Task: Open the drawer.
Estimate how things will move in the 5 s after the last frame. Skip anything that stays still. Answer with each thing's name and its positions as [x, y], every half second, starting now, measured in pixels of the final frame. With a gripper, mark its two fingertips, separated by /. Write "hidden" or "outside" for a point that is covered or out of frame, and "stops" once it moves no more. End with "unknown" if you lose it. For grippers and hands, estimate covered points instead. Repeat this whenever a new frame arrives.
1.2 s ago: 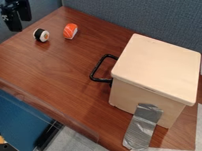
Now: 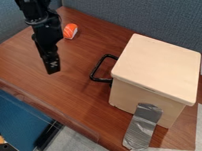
wooden drawer with red front and black handle: [144, 79] [144, 79] [144, 79] [143, 79] [143, 78] [142, 78] [136, 76] [124, 71] [113, 66] [106, 63] [104, 62]
black robot gripper: [54, 73]/[48, 62] [81, 72]/[67, 58] [96, 68]/[80, 57] [99, 69]/[85, 61] [100, 70]/[90, 66] [101, 71]/[96, 71] [97, 69]/[92, 70] [85, 62]/[80, 62] [75, 56]/[71, 56] [69, 52]/[64, 53] [66, 52]/[58, 51]

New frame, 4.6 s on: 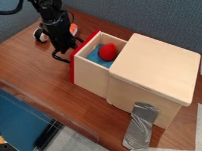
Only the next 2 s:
black robot gripper: [68, 52]/[63, 53] [65, 52]/[57, 50] [66, 50]/[54, 45] [68, 43]/[51, 35] [62, 37]/[47, 29]

